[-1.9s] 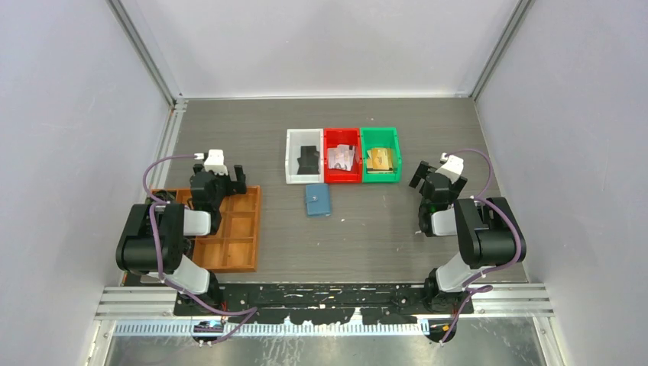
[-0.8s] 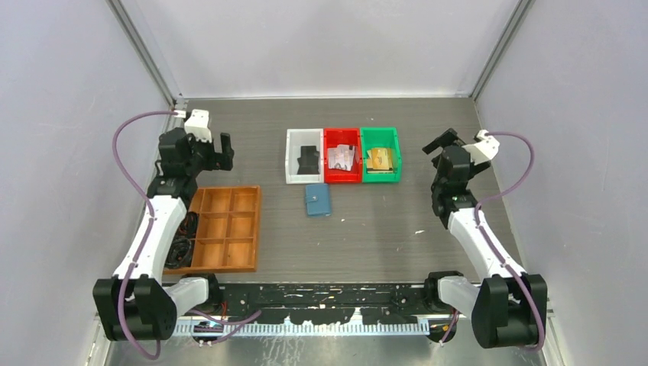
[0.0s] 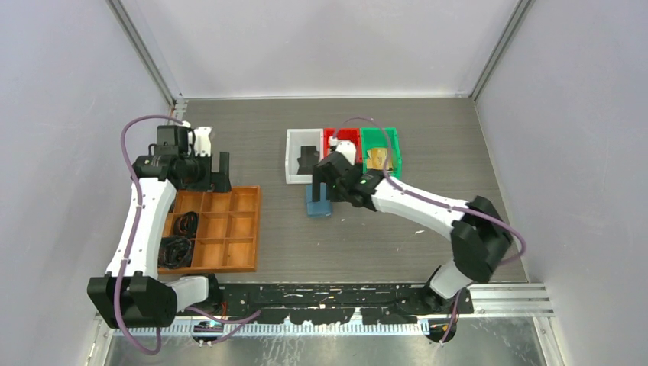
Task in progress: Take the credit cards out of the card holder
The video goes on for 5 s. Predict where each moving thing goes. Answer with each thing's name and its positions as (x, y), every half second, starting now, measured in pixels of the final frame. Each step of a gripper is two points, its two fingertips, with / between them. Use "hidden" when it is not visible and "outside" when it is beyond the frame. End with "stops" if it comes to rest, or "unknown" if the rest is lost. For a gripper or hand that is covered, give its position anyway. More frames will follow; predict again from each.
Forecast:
blue card holder: (318, 199) (318, 199) (318, 199) hidden hidden (258, 187) (257, 186) (257, 194) (259, 205) stops
robot's left gripper: (198, 186)/(229, 188) (201, 190)/(231, 192) (204, 193)/(234, 194) (210, 193)/(240, 192) (226, 192)/(251, 188) (237, 190)/(255, 183) (245, 185)/(251, 182) (246, 185)/(250, 184) (250, 197)/(252, 198) (252, 199)/(253, 202) (252, 202)/(253, 205)
robot's right gripper: (318, 192)/(347, 191) (307, 205)/(334, 200) (302, 209)/(325, 204) (300, 213)/(320, 207) (270, 200)/(291, 192) (250, 201)/(270, 191) (245, 204)/(265, 192) (248, 201)/(270, 189) (266, 217)/(272, 206) (272, 222)/(280, 208) (266, 219)/(267, 213)

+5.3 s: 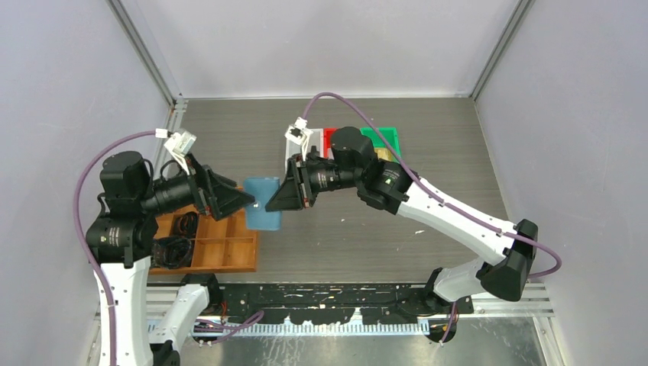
blue card holder: (262, 203) (262, 193) (249, 197) (246, 197) (244, 196) (241, 195) (241, 195) (244, 198) (256, 197) (257, 190) (256, 191)
robot's left gripper: (236, 183)/(254, 195) (224, 194)/(243, 202) (234, 204)/(245, 210) (233, 195)/(244, 203) (235, 196)/(243, 204) (236, 199)/(238, 201) (230, 188)/(231, 189) (218, 178)/(220, 178) (233, 186)/(248, 208) (244, 191)/(253, 210) (246, 192)/(252, 210)
robot's right gripper: (267, 206)/(270, 203) (265, 200)/(271, 197) (249, 203)/(255, 200) (246, 202)/(252, 200) (246, 204)/(252, 203) (241, 203)/(247, 203) (238, 194)/(243, 195) (244, 203)/(248, 204) (261, 197)/(266, 198) (258, 194)/(263, 194) (256, 194)/(261, 194)

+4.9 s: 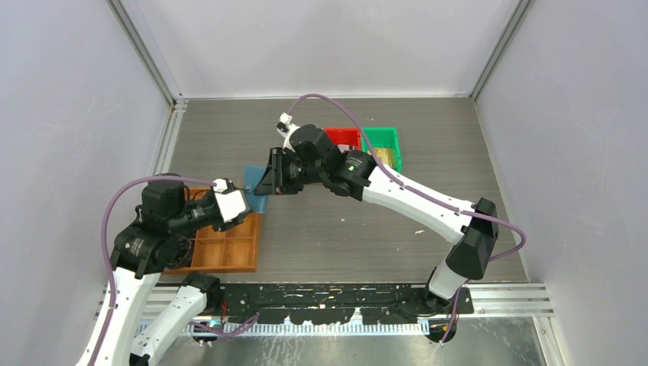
blue card holder: (255, 189) (260, 200) (259, 199) (255, 196) (262, 186) (258, 174) (253, 184) (267, 200) (281, 215) (279, 211) (270, 189)
robot's left gripper: (246, 191)/(253, 209) (236, 189)/(243, 213) (242, 190)/(249, 211) (247, 187)/(251, 200) (254, 185)/(255, 187) (247, 171)/(247, 172) (232, 164)/(234, 165) (231, 160)/(250, 175) (256, 187)/(261, 201) (243, 200)/(249, 219) (246, 183)/(260, 194)
robot's right gripper: (256, 194)/(261, 193) (261, 202)/(267, 201) (260, 201)/(265, 200) (255, 200)/(261, 199) (260, 192)/(265, 192) (253, 179)/(259, 180) (250, 186)/(255, 187) (276, 193)/(280, 192) (287, 217)/(289, 215) (287, 216)/(289, 213) (274, 192)/(278, 190)

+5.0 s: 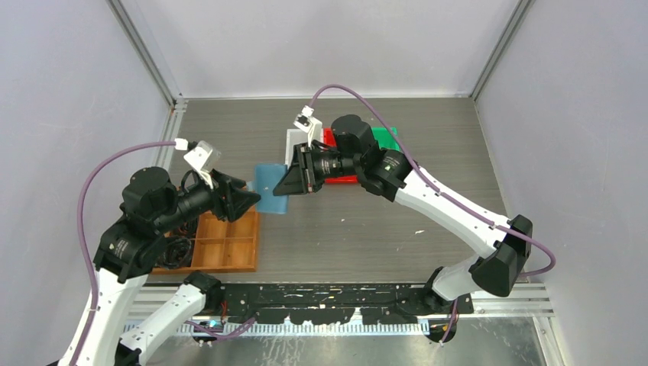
blue card holder: (270, 189) (270, 186) (267, 186) (251, 189) (261, 204) (269, 211) (276, 214) (285, 216) (288, 209) (290, 201) (290, 190)
robot's left gripper: (246, 183)/(260, 194) (245, 179)/(248, 180) (243, 173)/(244, 173) (251, 170)/(252, 171) (258, 177)/(259, 179) (263, 181)/(263, 182) (263, 175)/(266, 186) (257, 188)/(266, 212) (269, 200)/(270, 202) (276, 186)/(276, 187) (274, 171)/(275, 172)
robot's right gripper: (274, 192)/(278, 191) (273, 189)/(276, 188) (275, 193)/(279, 190) (288, 190)/(304, 180) (300, 206)/(314, 184) (281, 221)/(287, 193) (276, 204)/(276, 203) (289, 201)/(289, 201) (281, 201)/(281, 201) (296, 210)/(294, 201) (310, 220)/(308, 211)

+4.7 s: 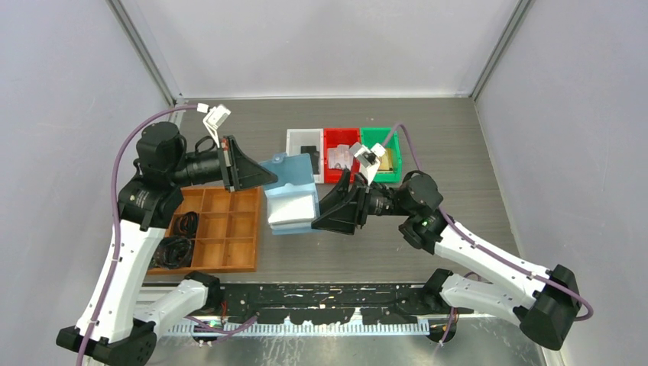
blue card holder: (291, 194) (290, 187) (289, 180) (288, 182) (286, 185) (284, 187) (272, 189) (265, 190) (269, 203) (271, 212) (265, 197)
robot's left gripper: (275, 176)/(275, 176) (274, 171)/(274, 171) (273, 169)/(273, 169) (273, 173)/(273, 174) (270, 174)/(274, 181) (259, 182)/(265, 200) (260, 191)/(269, 202) (262, 203)/(265, 206) (265, 214)/(266, 216) (261, 221)/(262, 225) (256, 208)/(267, 226)
robot's right gripper: (311, 224)/(307, 212) (308, 212)/(308, 206) (302, 195)/(304, 188) (296, 179)/(298, 173) (291, 178)/(291, 178) (296, 178)/(297, 177) (277, 188)/(278, 187) (271, 182)/(272, 181) (266, 195)/(267, 188) (273, 201)/(273, 201) (276, 188)/(276, 188)

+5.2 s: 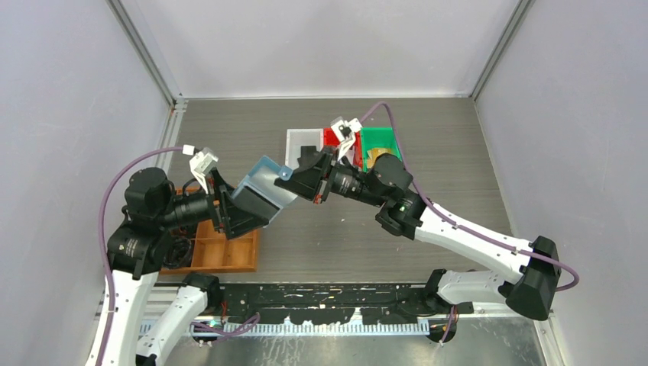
blue card holder: (263, 191) (267, 177) (268, 172) (267, 177) (264, 189) (265, 195) (268, 196) (272, 196) (274, 195) (278, 190) (283, 188)
robot's left gripper: (258, 202)/(268, 218) (259, 191)/(266, 197) (258, 183)/(263, 185) (256, 181)/(258, 182) (246, 185)/(250, 186) (246, 197)/(250, 199) (253, 198)/(256, 199) (258, 197)/(260, 198) (262, 196)/(263, 196) (266, 194)/(267, 194) (266, 191)/(267, 192)
robot's right gripper: (276, 179)/(276, 178) (287, 166)/(287, 166) (288, 161)/(288, 161) (290, 165)/(293, 163) (313, 133)/(318, 134) (271, 190)/(275, 191) (270, 205)/(274, 205) (270, 205)/(273, 204) (271, 207)/(272, 206) (276, 203)/(278, 202) (281, 187)/(286, 182)

